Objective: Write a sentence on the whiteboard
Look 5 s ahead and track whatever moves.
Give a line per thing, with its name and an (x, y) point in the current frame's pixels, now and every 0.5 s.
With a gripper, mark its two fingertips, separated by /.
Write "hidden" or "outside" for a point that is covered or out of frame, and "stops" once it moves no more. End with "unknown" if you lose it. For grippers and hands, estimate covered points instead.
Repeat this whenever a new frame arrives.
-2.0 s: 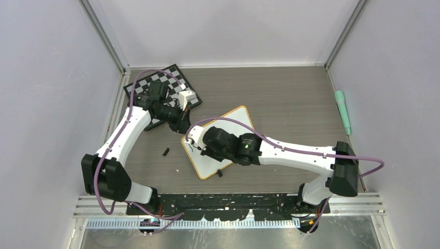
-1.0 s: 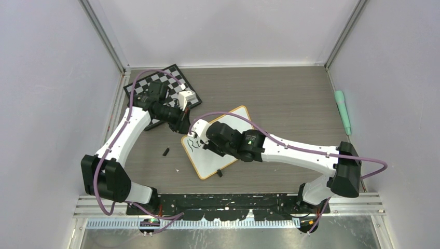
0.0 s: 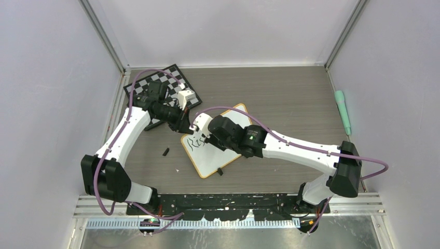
marker pen: (208, 140) (207, 140) (207, 143) (211, 142) (220, 138) (229, 133) (233, 130) (230, 135) (226, 137) (226, 135) (224, 132)
robot's right gripper: (215, 137)/(216, 135) (213, 139)/(214, 137) (215, 144)/(216, 142) (218, 141)/(219, 139) (220, 137)/(221, 135) (231, 132)/(232, 130) (232, 131)/(233, 130) (230, 136)/(232, 134) (224, 137)/(226, 136) (225, 136)/(226, 134) (223, 133)/(225, 131)

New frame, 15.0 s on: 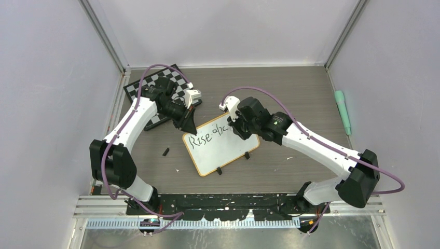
marker pen: (234, 129) (232, 127) (235, 126) (236, 125) (236, 126) (237, 128) (238, 125) (240, 126) stops
robot's right gripper: (236, 130)/(237, 129) (233, 129)/(234, 128) (235, 126)/(236, 125) (238, 126)/(239, 125) (236, 126)/(238, 125) (239, 131)/(240, 129) (239, 123)/(240, 122) (240, 128)/(241, 127) (242, 128)/(244, 126) (244, 123)/(245, 121) (241, 125)/(242, 123)

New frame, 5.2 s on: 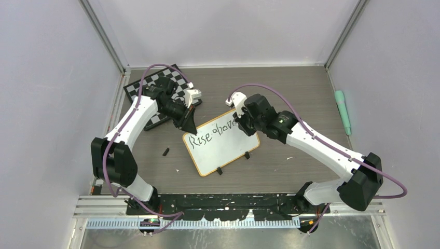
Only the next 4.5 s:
marker pen: (240, 124) (243, 127) (243, 124) (238, 137) (232, 147) (227, 150) (222, 154) (218, 155) (215, 156) (212, 158)
robot's right gripper: (241, 126)/(242, 125) (245, 130)/(247, 129) (244, 127)/(246, 126) (237, 138)/(238, 136) (232, 145)/(233, 144) (223, 155)/(224, 153) (222, 155)/(222, 154) (221, 157)/(222, 155) (218, 158)/(219, 156) (215, 158)/(216, 156)

